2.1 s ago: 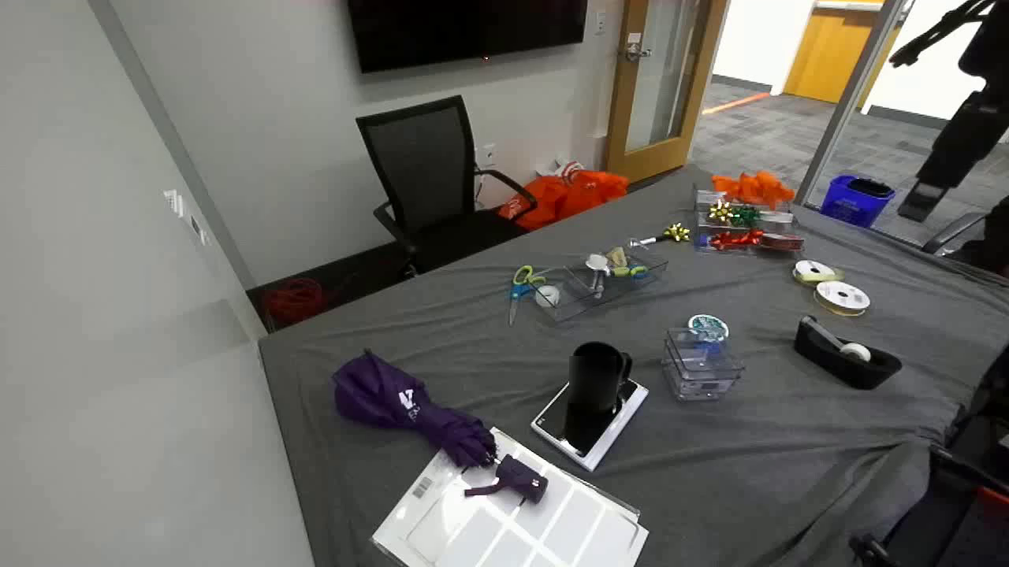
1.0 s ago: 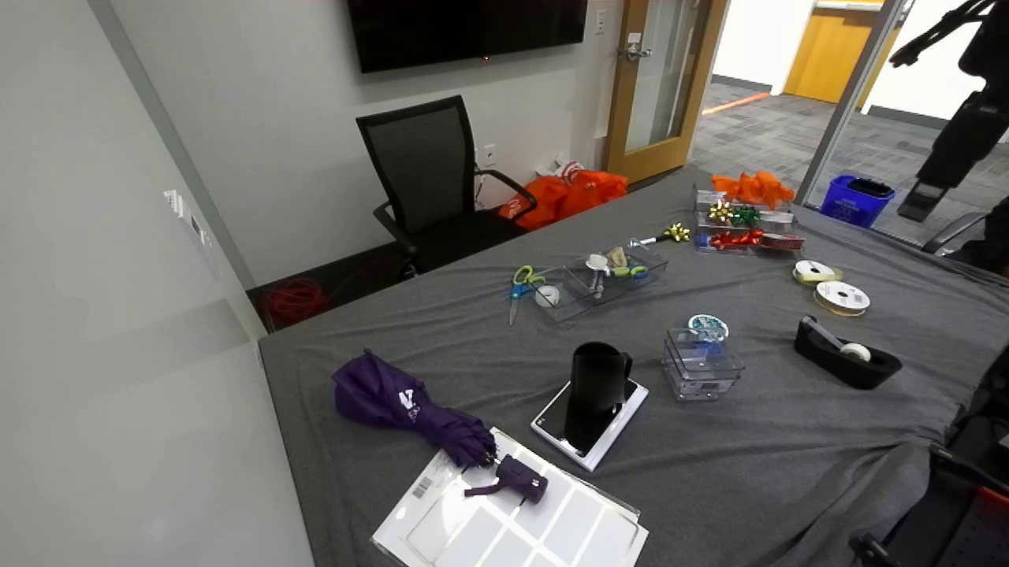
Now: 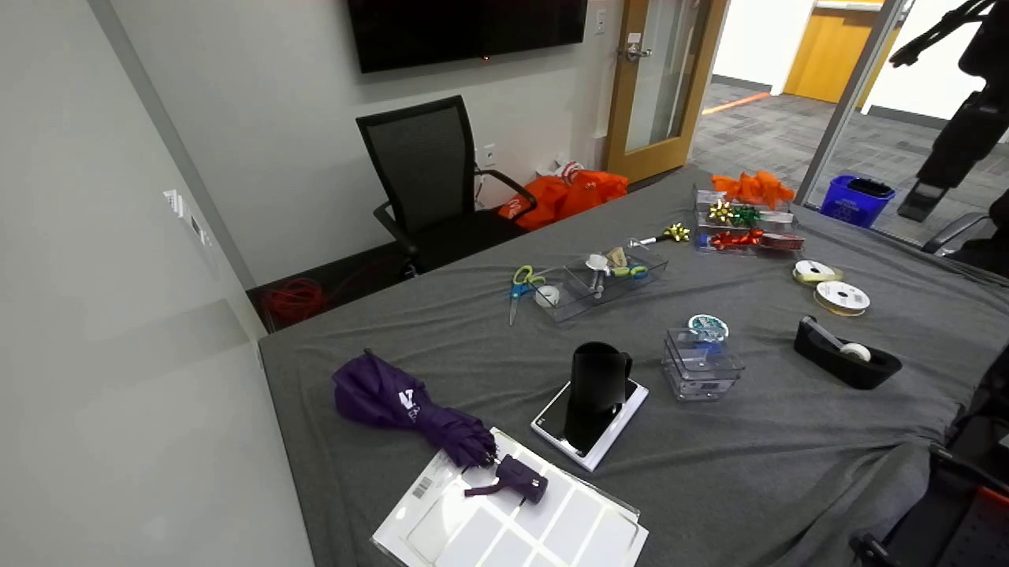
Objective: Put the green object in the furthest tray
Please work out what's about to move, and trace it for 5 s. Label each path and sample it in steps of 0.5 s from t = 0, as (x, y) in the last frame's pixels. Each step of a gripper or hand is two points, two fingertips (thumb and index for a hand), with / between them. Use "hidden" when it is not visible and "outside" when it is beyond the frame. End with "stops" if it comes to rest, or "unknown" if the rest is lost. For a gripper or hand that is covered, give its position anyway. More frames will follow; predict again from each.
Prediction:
gripper: (934, 175)/(911, 209) (911, 162)/(880, 187) (862, 136)/(817, 133) (808, 150)/(755, 134) (793, 170)/(738, 156) (796, 176)/(739, 169) (790, 186)/(733, 179) (742, 240)/(691, 236) (731, 266)/(685, 264) (738, 288)/(694, 289) (739, 305)/(698, 308)

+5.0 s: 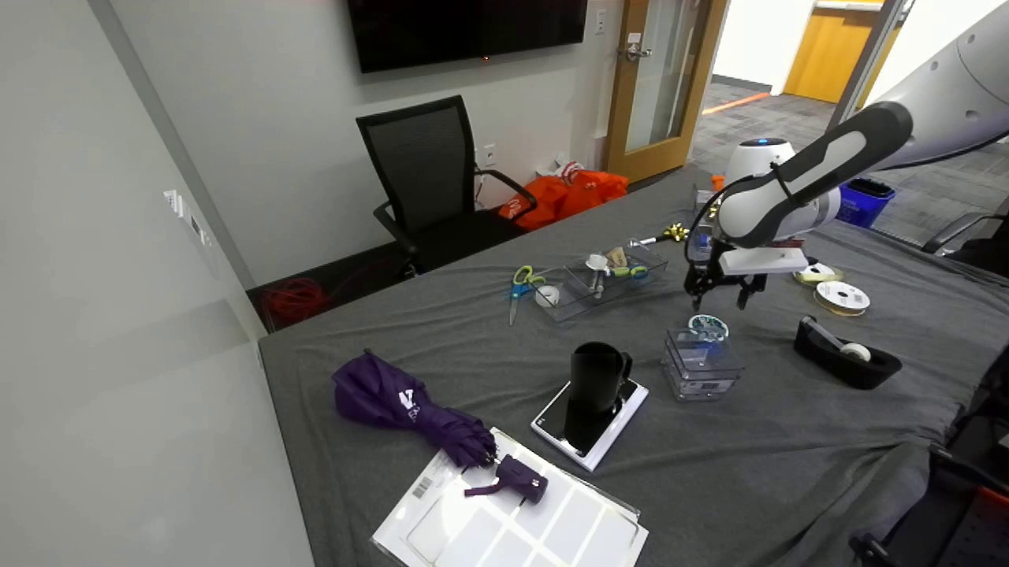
gripper: (739, 305)/(698, 308) (726, 317)/(687, 318) (729, 318)/(689, 318) (729, 321)/(688, 321) (727, 318)/(687, 318) (728, 324)/(688, 324) (727, 326)/(687, 326) (728, 332)/(691, 333) (727, 331)/(691, 333) (726, 328)/(690, 329) (726, 321)/(690, 322)

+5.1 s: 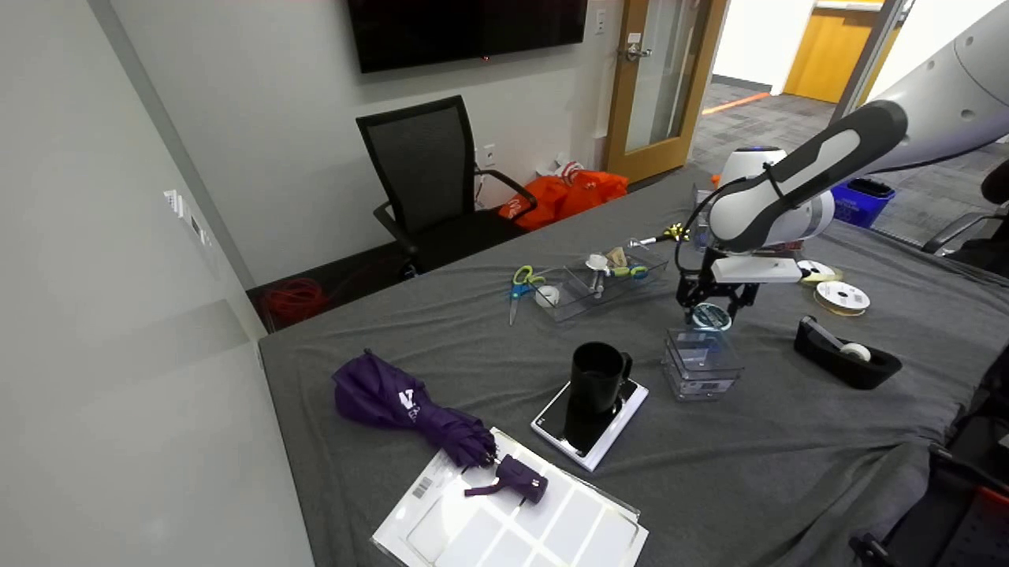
teal ribbon spool: (711, 317) (696, 301) (666, 267) (636, 242) (618, 242) (597, 247) (578, 257) (570, 274) (564, 284) stops
human hand: outside outside (968, 119)/(973, 133) (949, 123)/(951, 143) outside (993, 158)/(996, 172) (976, 176)/(984, 189) outside outside outside outside
gripper: (727, 320)/(690, 321) (715, 312)/(678, 310) (684, 269)/(648, 259) (643, 252)/(610, 236) (639, 253)/(606, 238) (607, 259)/(576, 240) (591, 270)/(563, 251) (584, 288)/(556, 271) (579, 290)/(546, 273) (572, 284)/(537, 267) (580, 274)/(544, 260)

